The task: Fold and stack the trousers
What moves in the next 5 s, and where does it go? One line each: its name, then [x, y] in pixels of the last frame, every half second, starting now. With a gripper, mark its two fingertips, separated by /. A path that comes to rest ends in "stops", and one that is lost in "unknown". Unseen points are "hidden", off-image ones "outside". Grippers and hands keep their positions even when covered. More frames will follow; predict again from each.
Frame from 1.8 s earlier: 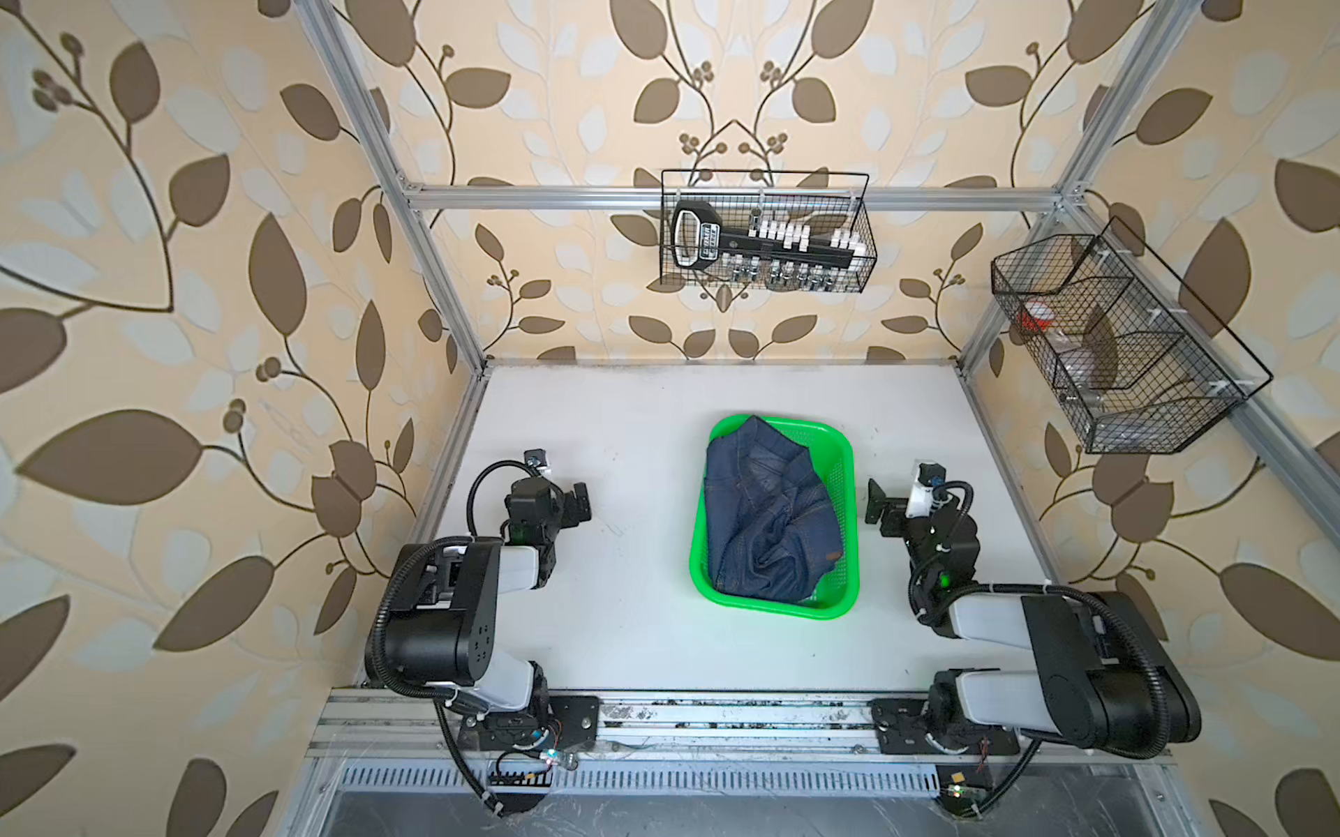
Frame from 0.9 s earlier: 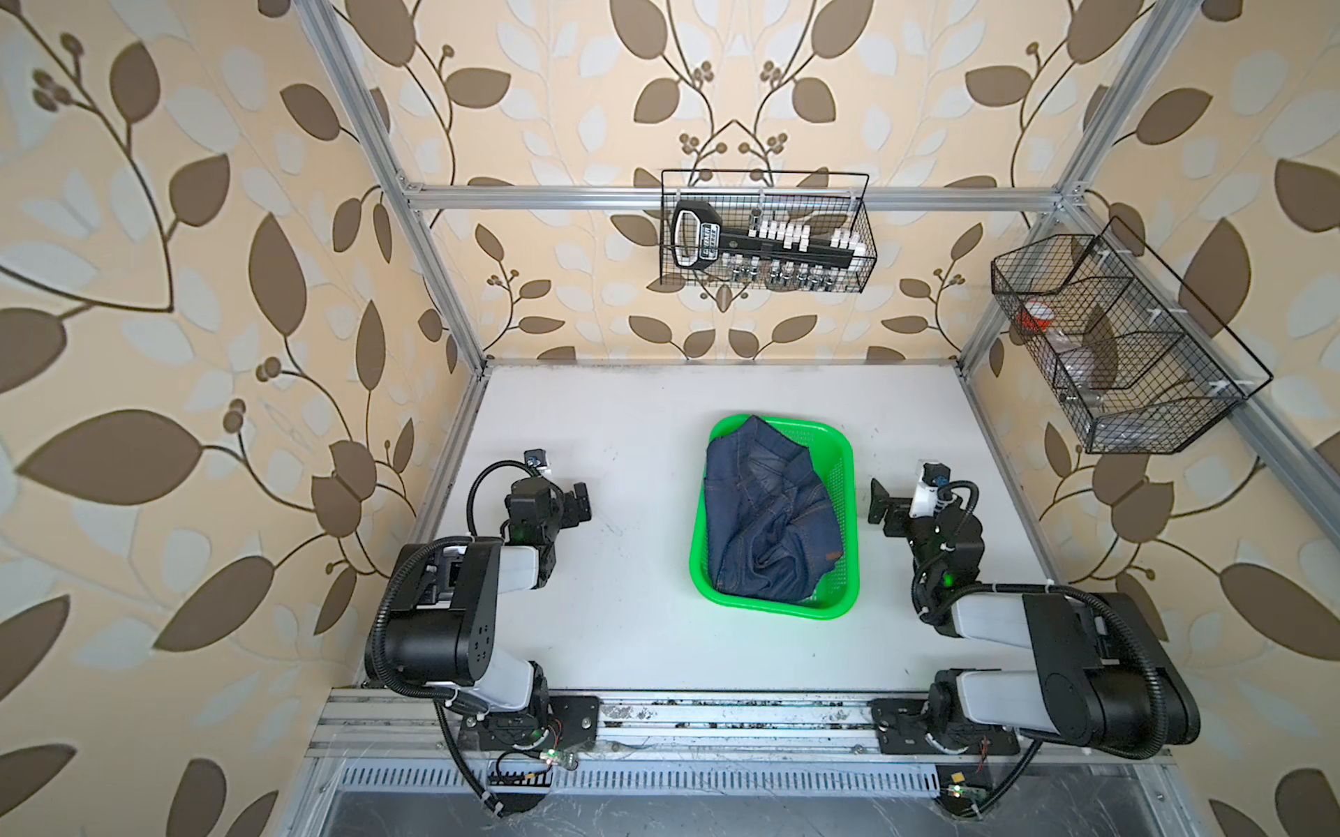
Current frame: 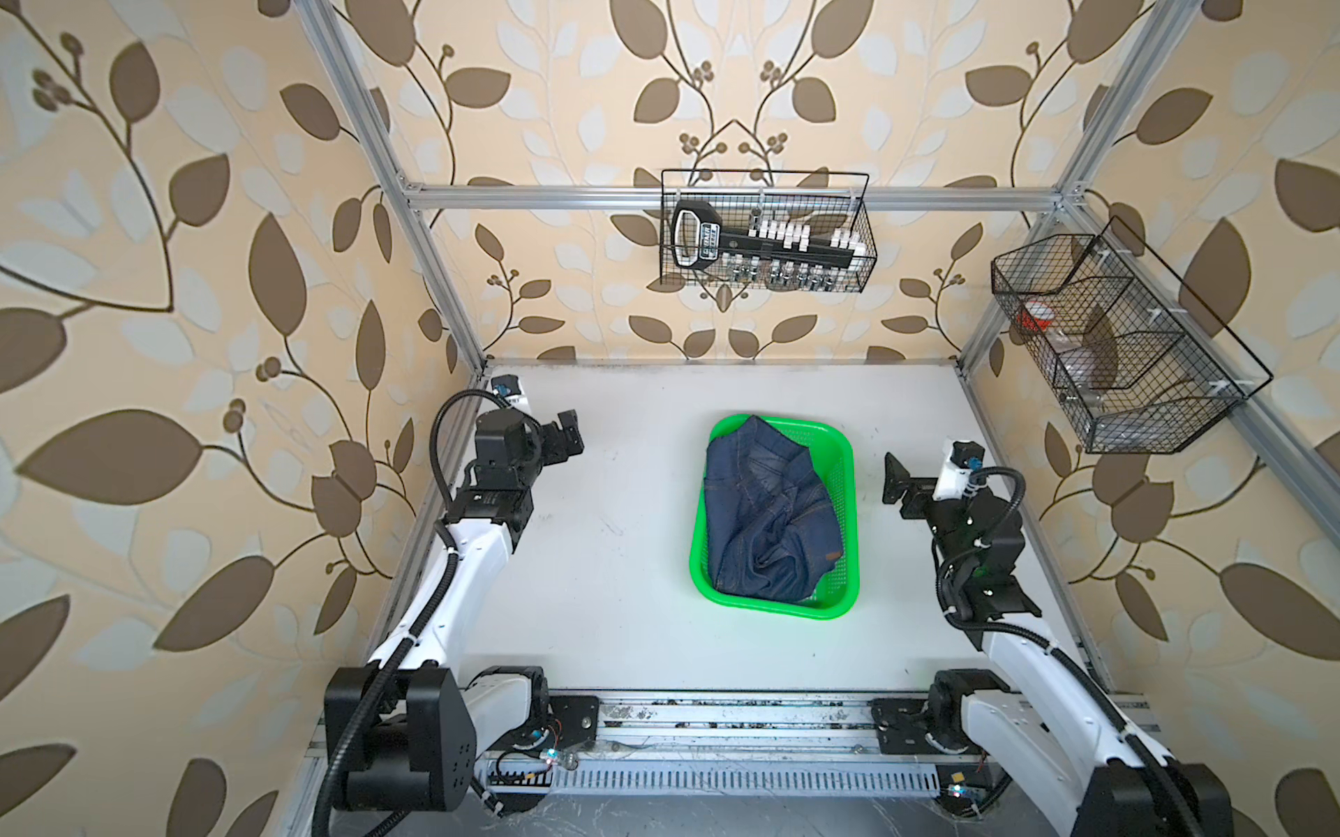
dark blue trousers: [768, 517] [768, 517] [768, 517] [770, 518] [775, 516] [768, 498] [682, 455] [572, 463] [574, 490] [651, 508] [708, 521]
green plastic basket: [775, 515] [775, 515] [775, 515] [775, 515] [779, 516] [790, 513] [819, 478] [841, 433] [844, 407] [842, 394] [840, 385]
robot's left gripper: [521, 425]/[573, 413] [641, 441]/[692, 437] [742, 493]/[794, 505] [755, 524]/[796, 538] [776, 526]/[781, 528] [757, 460]/[762, 462] [587, 415]/[593, 416] [449, 411]/[456, 409] [636, 449]/[642, 448] [720, 491]/[746, 493] [683, 469]/[729, 477]
robot's right gripper: [888, 456]/[943, 456] [857, 475]/[906, 473] [843, 501]/[884, 503] [841, 505]/[875, 510] [839, 507]/[859, 510] [848, 503]/[853, 504] [883, 484]/[888, 486] [901, 449]/[905, 453] [885, 431]/[886, 435] [865, 403]/[871, 429] [864, 431]/[890, 454]

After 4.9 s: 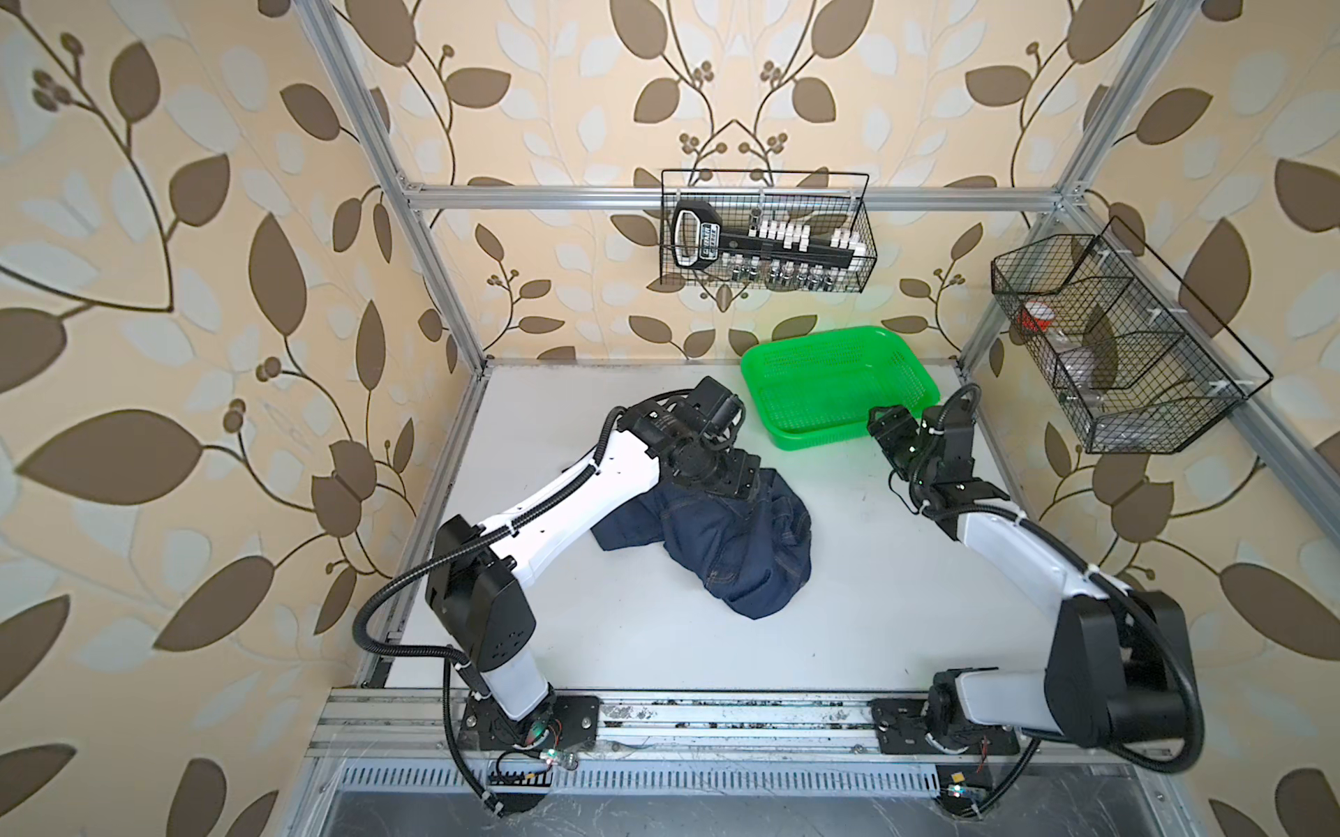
dark blue trousers: [708, 521] [708, 521] [708, 521] [706, 523] [714, 503] [732, 503] [753, 543] [751, 571] stops
robot's left gripper: [710, 478]/[755, 486] [558, 475]/[605, 470] [565, 480]/[603, 469] [585, 488]/[599, 484] [583, 474]/[585, 474] [502, 418]/[505, 418] [511, 498]/[513, 497] [526, 548]/[529, 547] [501, 549]/[540, 530] [538, 521]/[578, 504] [537, 523]/[570, 506]
robot's right gripper: [873, 411]/[892, 439] [781, 481]/[815, 478] [703, 467]/[737, 451] [684, 496]/[703, 487] [702, 461]/[704, 460] [821, 414]/[823, 413] [907, 470]/[909, 471] [882, 504]/[894, 505] [904, 505]/[935, 516] [880, 519]/[911, 533] [900, 508]/[901, 508]

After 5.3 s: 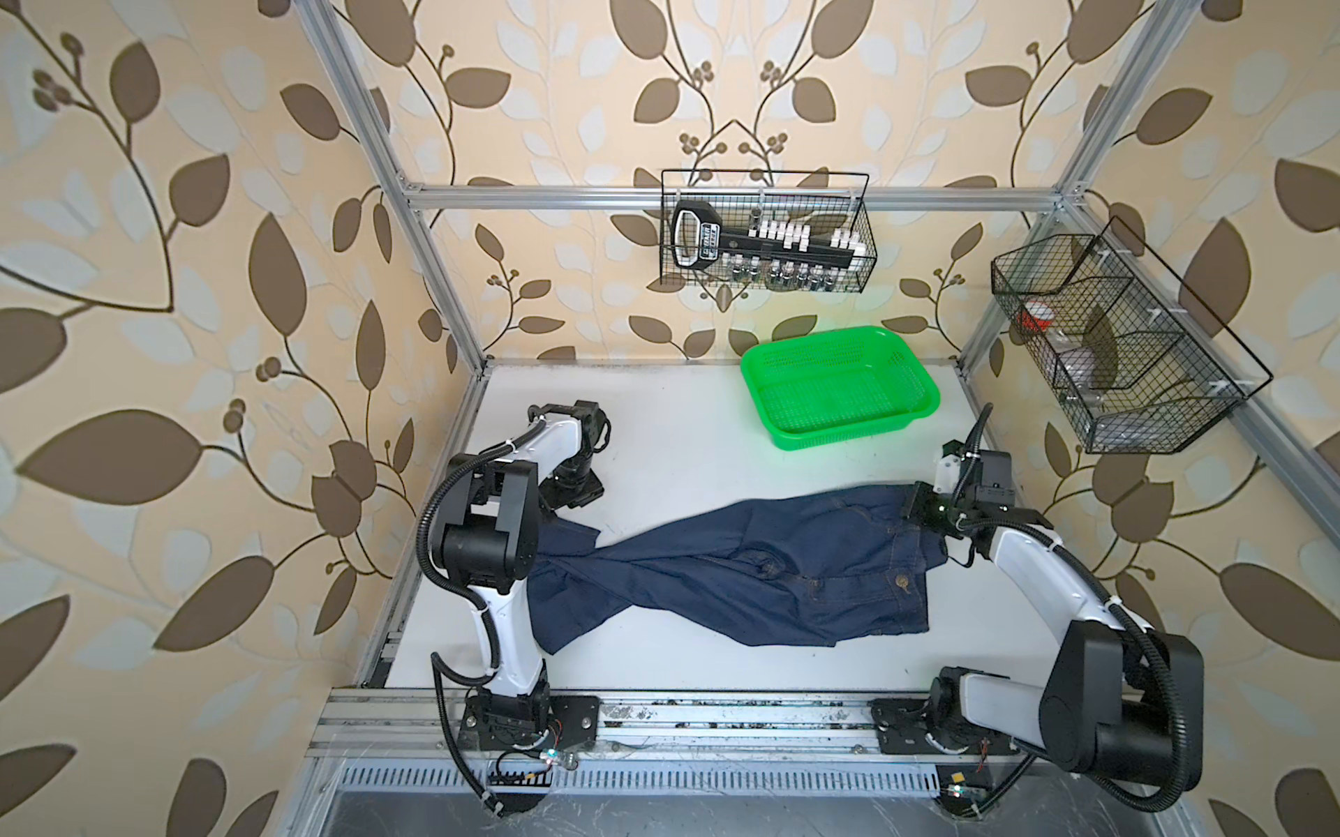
dark blue trousers: [745, 569] [745, 569] [745, 569] [758, 542] [750, 505] [770, 517] [785, 528] stops
robot's left gripper: [548, 520]/[581, 506] [578, 530]/[602, 522] [585, 544]/[591, 542] [549, 464]/[551, 463] [432, 451]/[434, 450] [435, 464]/[437, 462] [499, 494]/[503, 492] [479, 472]/[512, 457] [476, 540]/[504, 513] [510, 540]/[524, 513] [515, 523]/[516, 522]
robot's right gripper: [904, 502]/[905, 502] [905, 501]/[906, 502] [904, 505]/[905, 505] [926, 478]/[927, 479] [989, 447]/[990, 447] [1026, 435]/[1028, 435] [986, 465]/[987, 465] [983, 478]/[984, 478] [961, 492]/[962, 492] [947, 492]/[948, 492] [951, 484]/[952, 484]

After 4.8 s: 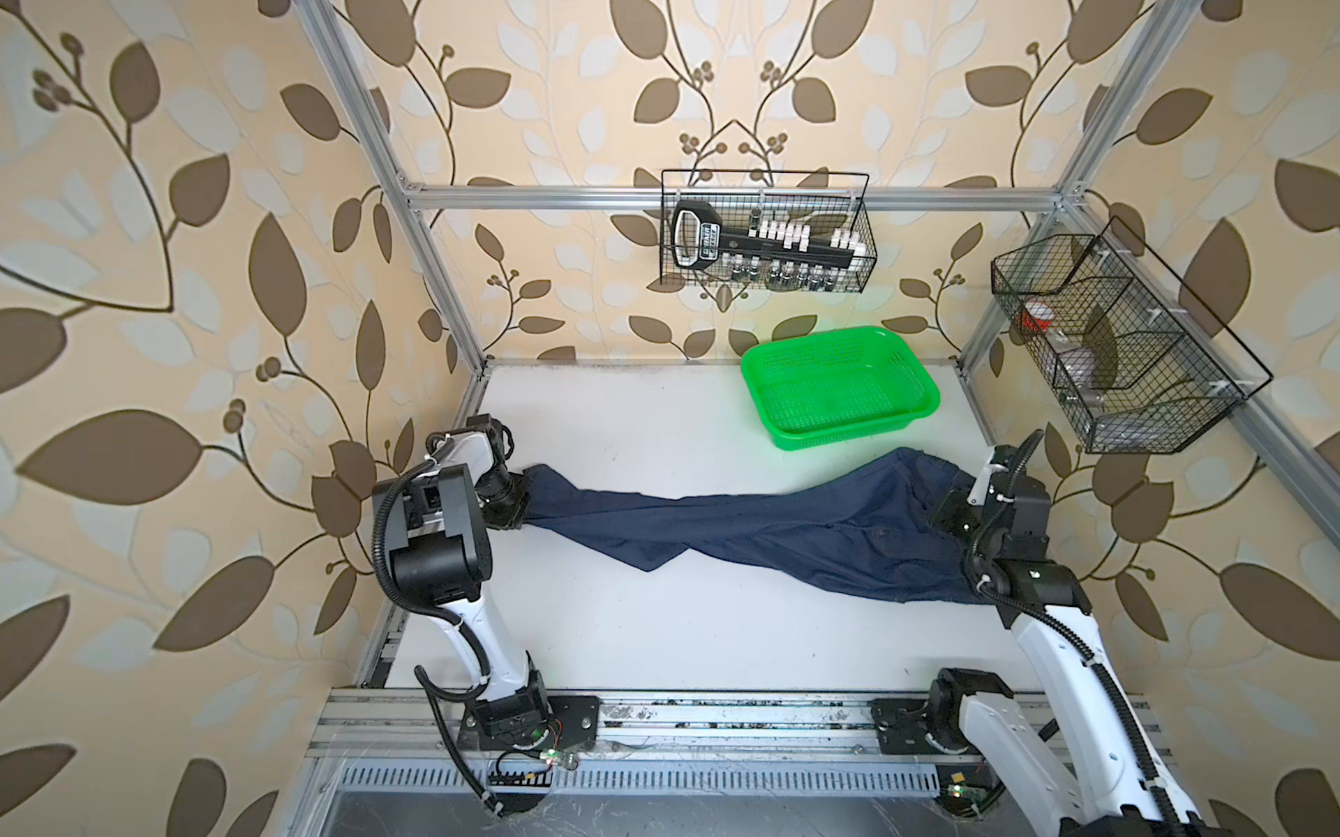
dark blue trousers: [785, 529] [777, 527] [768, 527] [768, 532] [764, 527] [763, 523] stops
robot's left gripper: [517, 527]/[520, 520] [481, 487]/[482, 486] [393, 464]/[394, 463] [462, 437]/[463, 436] [506, 434]/[507, 434] [517, 433]/[517, 432] [534, 427]/[535, 427] [519, 418]/[549, 407] [512, 490]/[546, 471] [537, 548]/[565, 522] [561, 532]/[571, 523]
robot's right gripper: [948, 492]/[949, 492] [956, 475]/[957, 476] [1008, 476]/[1009, 476] [1014, 483]/[1015, 483] [993, 486]/[995, 486] [970, 469]/[971, 470] [957, 442]/[963, 443] [938, 441]/[969, 443] [926, 457]/[964, 471] [908, 528]/[949, 557] [903, 562]/[945, 597]

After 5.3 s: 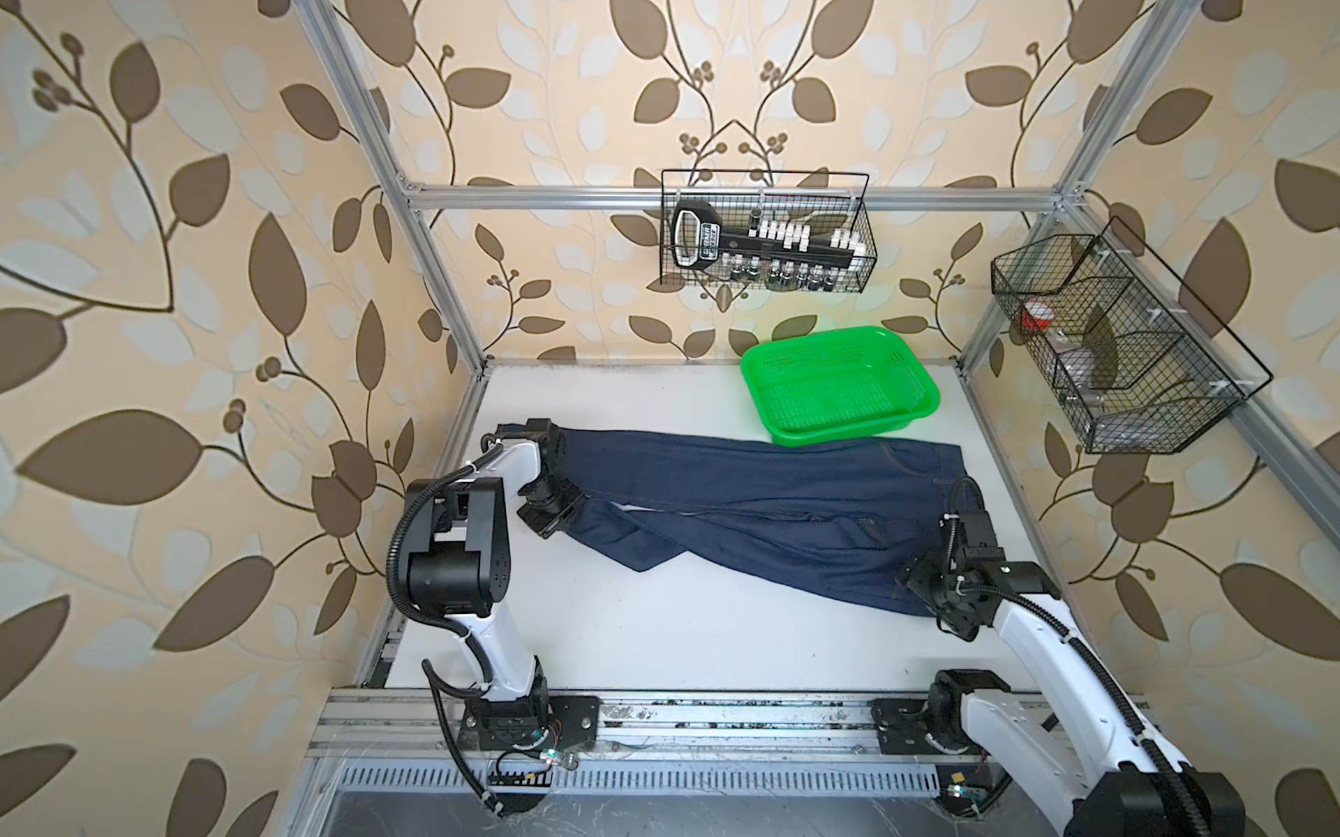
robot's left gripper: [565, 528]/[566, 527] [560, 485]/[561, 484] [554, 480]/[555, 480] [583, 501]/[596, 497] [517, 496]/[548, 480] [518, 523]/[542, 507] [540, 515]/[554, 506] [533, 516]/[534, 516] [456, 545]/[458, 545] [436, 560]/[437, 560] [445, 559]/[446, 559]
robot's right gripper: [903, 578]/[942, 612] [905, 589]/[938, 621] [926, 598]/[933, 605] [936, 602]/[937, 603] [945, 602]/[945, 603] [944, 602]/[945, 602] [946, 596]/[947, 597] [956, 579]/[957, 580] [958, 590]/[959, 590] [961, 573]/[962, 574] [955, 542]/[956, 543]

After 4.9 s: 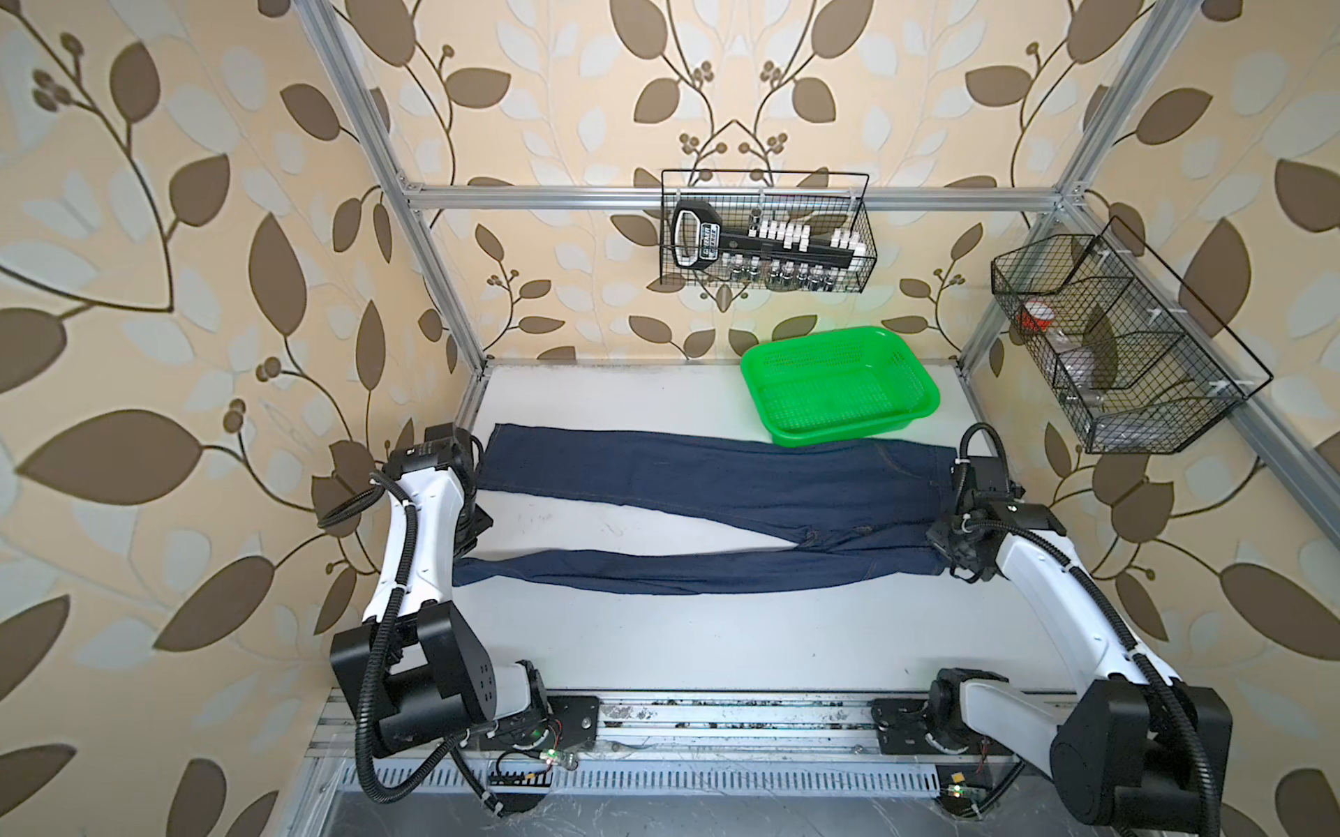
robot's left gripper: [445, 561]/[446, 561] [445, 543]/[446, 543] [456, 558]/[457, 557] [448, 603]/[472, 580] [476, 556]/[495, 530] [485, 546]/[499, 525] [487, 543]/[497, 527] [493, 535]/[494, 534] [488, 500]/[489, 499] [469, 427]/[470, 427] [465, 506]/[465, 505]
robot's right gripper: [956, 549]/[956, 549] [948, 523]/[949, 524] [964, 543]/[965, 544] [965, 581]/[966, 582] [960, 586]/[961, 587] [958, 590]/[959, 591] [962, 587]/[963, 588] [963, 583]/[964, 584] [964, 580]/[965, 580] [972, 549]/[973, 550] [969, 588]/[969, 589]

